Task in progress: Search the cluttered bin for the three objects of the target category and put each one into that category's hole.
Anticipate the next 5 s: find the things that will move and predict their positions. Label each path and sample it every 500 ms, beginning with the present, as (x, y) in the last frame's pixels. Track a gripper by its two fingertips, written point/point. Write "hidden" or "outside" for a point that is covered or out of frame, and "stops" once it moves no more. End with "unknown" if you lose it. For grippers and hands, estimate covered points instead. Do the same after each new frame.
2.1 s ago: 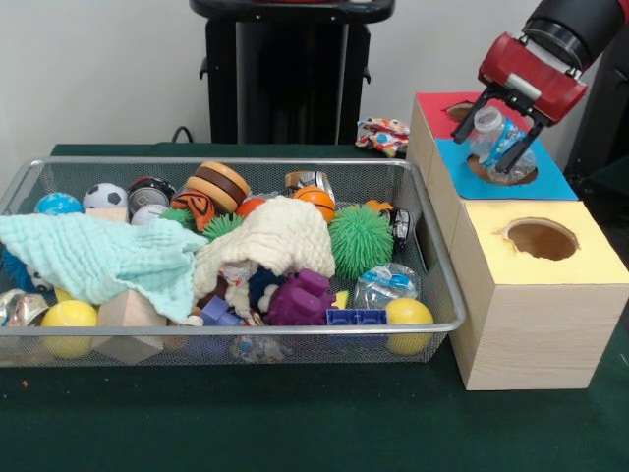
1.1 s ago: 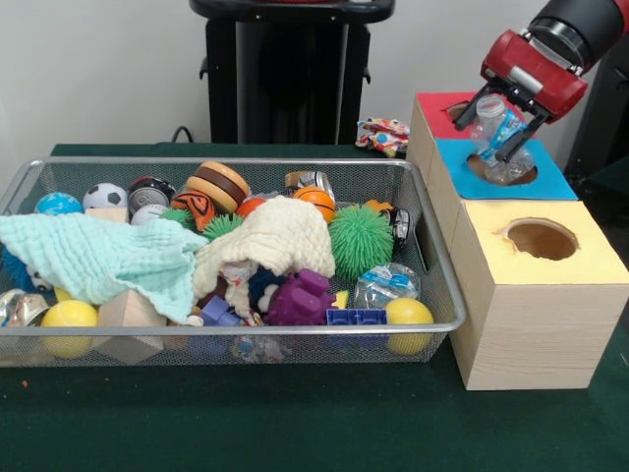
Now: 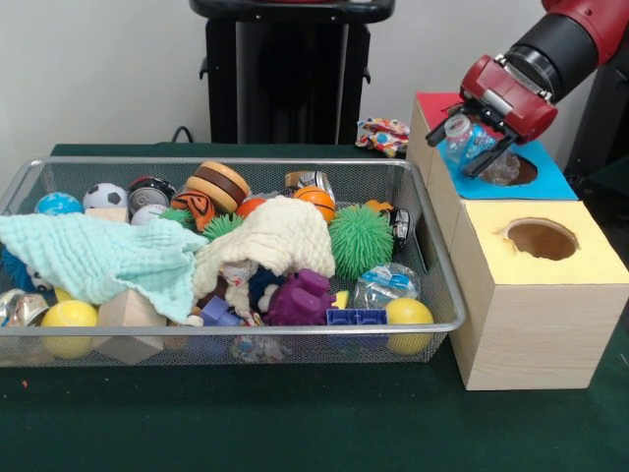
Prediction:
clear plastic bottle with blue label: (481, 150) (492, 156) hidden hidden hidden hidden hidden hidden hidden hidden hidden
gripper: (461, 162)/(434, 138) (476, 172)/(449, 149) (478, 173)/(452, 152) (477, 179)/(453, 160) (472, 177)/(445, 156) (457, 180)/(427, 159) (437, 200)/(407, 180) (427, 208)/(396, 188) (422, 222)/(390, 204) (426, 257)/(395, 241) (425, 272)/(393, 256)

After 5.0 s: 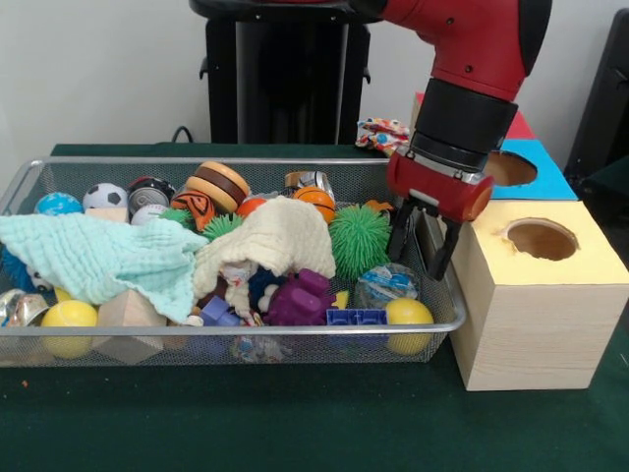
gripper: (425, 272)/(393, 256) (430, 279)/(397, 264) (437, 290)/(402, 275) (442, 292)/(407, 277) (441, 292)/(406, 276) (438, 288)/(403, 273) (439, 289)/(403, 273) (439, 289)/(403, 273) (439, 289)/(403, 273) (441, 287)/(404, 272) (439, 281)/(402, 266)

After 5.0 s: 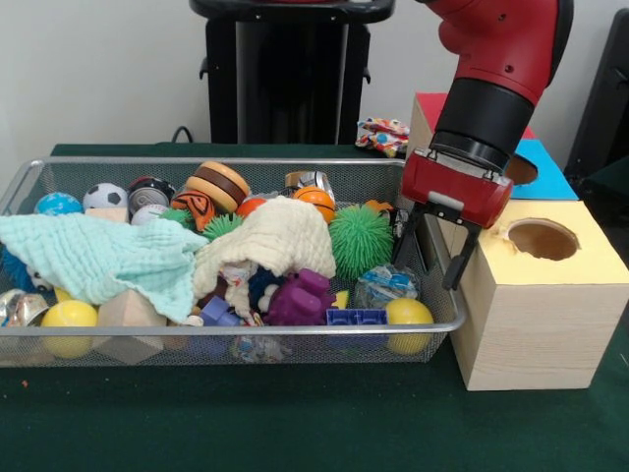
gripper: (439, 281)/(402, 266) (437, 282)/(400, 267) (395, 300)/(359, 284) (366, 296)/(334, 280) (361, 292)/(332, 276) (378, 288)/(350, 272) (382, 278)/(355, 263) (382, 282)/(354, 267) (381, 288)/(352, 275) (380, 295)/(348, 286) (380, 299)/(346, 298)

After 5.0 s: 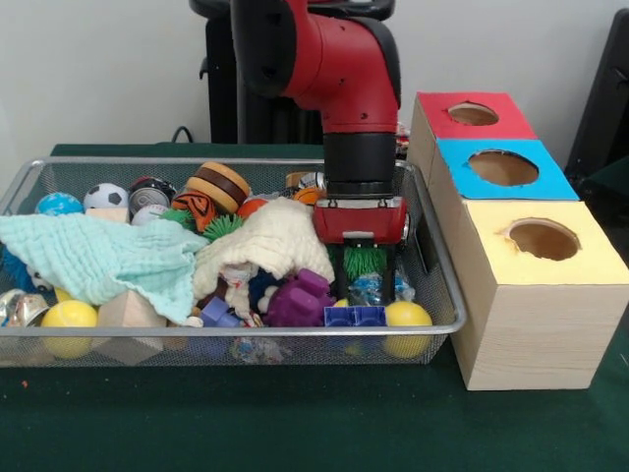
crushed clear plastic bottle: (381, 292) (383, 292) (386, 292) (386, 292) (387, 292) (388, 292) (388, 292) (388, 289) (388, 280) (398, 273) (414, 258)
gripper: (380, 299)/(346, 298) (381, 303)/(347, 306) (380, 306)/(348, 308) (383, 304)/(352, 299) (384, 303)/(353, 297) (377, 302)/(358, 297) (378, 301)/(358, 297) (379, 299)/(358, 295) (383, 283)/(360, 281) (401, 255)/(399, 255) (422, 236)/(419, 237)

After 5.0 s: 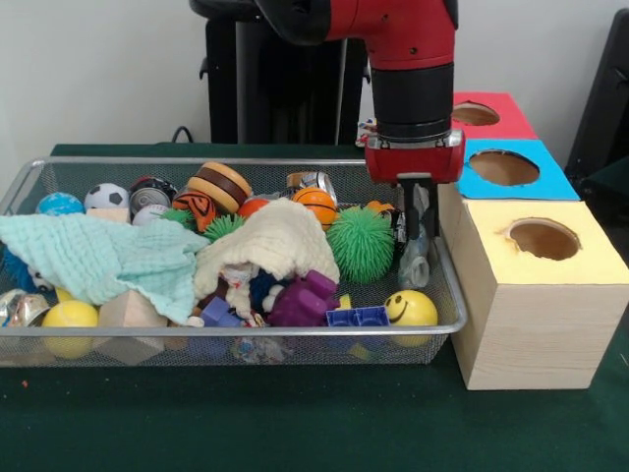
crushed clear plastic bottle: (414, 258) (406, 265) (403, 270) (403, 270) (403, 270) (403, 270) (403, 270) (403, 270) (402, 270) (393, 276) (382, 285)
gripper: (422, 236)/(419, 237) (439, 237)/(439, 237) (442, 212)/(442, 212) (441, 205)/(441, 205) (441, 218)/(412, 216) (433, 230)/(398, 226) (428, 230)/(393, 226) (430, 237)/(395, 232) (427, 248)/(391, 243) (401, 298)/(366, 292) (391, 319)/(358, 312)

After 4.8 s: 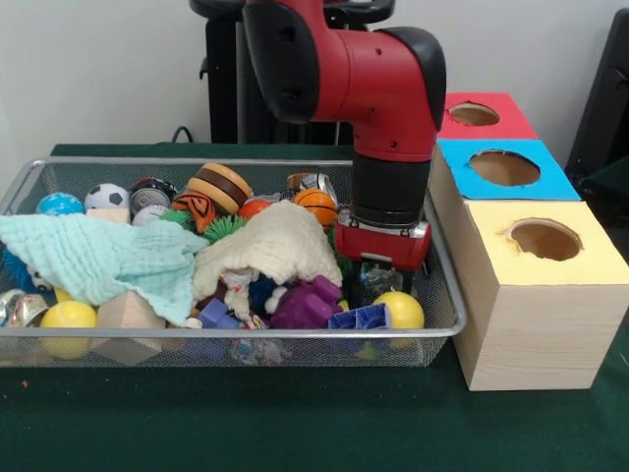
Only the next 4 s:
crushed clear plastic bottle: (382, 285) (381, 286) (390, 275) (401, 245) (396, 226) (393, 224) (390, 210) (388, 206) (388, 219)
gripper: (392, 318)/(358, 312) (391, 320)/(359, 311) (399, 311)/(367, 302) (409, 259)/(377, 247) (401, 243)/(370, 229) (399, 245)/(369, 231) (395, 223)/(368, 207) (395, 216)/(369, 199) (394, 231)/(367, 213)

